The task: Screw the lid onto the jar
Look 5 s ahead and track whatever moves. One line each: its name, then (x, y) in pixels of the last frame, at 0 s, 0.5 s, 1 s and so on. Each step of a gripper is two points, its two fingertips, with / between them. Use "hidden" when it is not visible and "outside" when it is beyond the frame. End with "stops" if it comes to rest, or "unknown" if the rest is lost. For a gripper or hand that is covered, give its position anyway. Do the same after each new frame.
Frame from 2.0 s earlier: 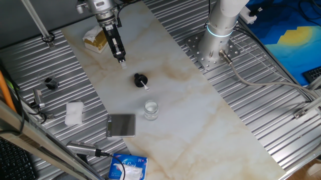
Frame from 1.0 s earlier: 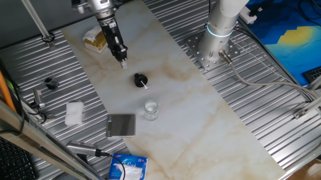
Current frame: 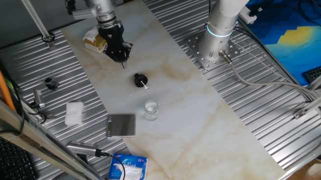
gripper: (125, 68)/(125, 68) (125, 68)/(125, 68) (125, 68)/(125, 68) (125, 68)/(125, 68) (126, 69)/(126, 69) (128, 71)/(128, 71) (130, 73)/(130, 73) (131, 73)/(131, 73) (132, 72)/(132, 72) stops

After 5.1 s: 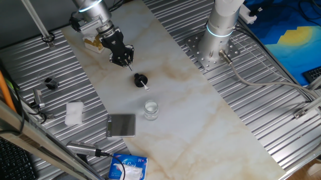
gripper: (132, 70)/(132, 70) (132, 71)/(132, 71) (132, 70)/(132, 70) (132, 70)/(132, 70) (133, 69)/(133, 69) (137, 67)/(137, 67) (138, 67)/(135, 69) (139, 69)/(135, 70) (139, 71)/(135, 73) (139, 73)/(136, 74) (139, 73)/(135, 75)

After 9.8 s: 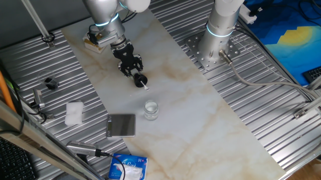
black lid with white spoon: (141, 81) (140, 80) (138, 80) (139, 78) (139, 77) (140, 79) (142, 82) (143, 84) (144, 85) stops
gripper: (141, 77)/(134, 80) (140, 78)/(136, 80) (140, 76)/(136, 77) (139, 74)/(135, 76) (141, 71)/(136, 73) (143, 72)/(138, 73) (144, 76)/(139, 76) (145, 77)/(140, 77) stops

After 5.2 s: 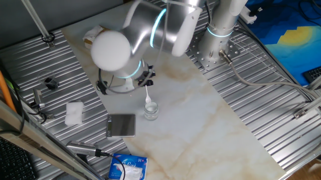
gripper: (147, 76)/(142, 77) (147, 76)/(142, 77) (147, 76)/(142, 77) (147, 76)/(142, 77) (147, 76)/(142, 77) (147, 76)/(142, 77) (149, 78)/(144, 80) (148, 79)/(143, 81) (148, 83)/(143, 84) (148, 86)/(143, 88) (149, 87)/(144, 89)

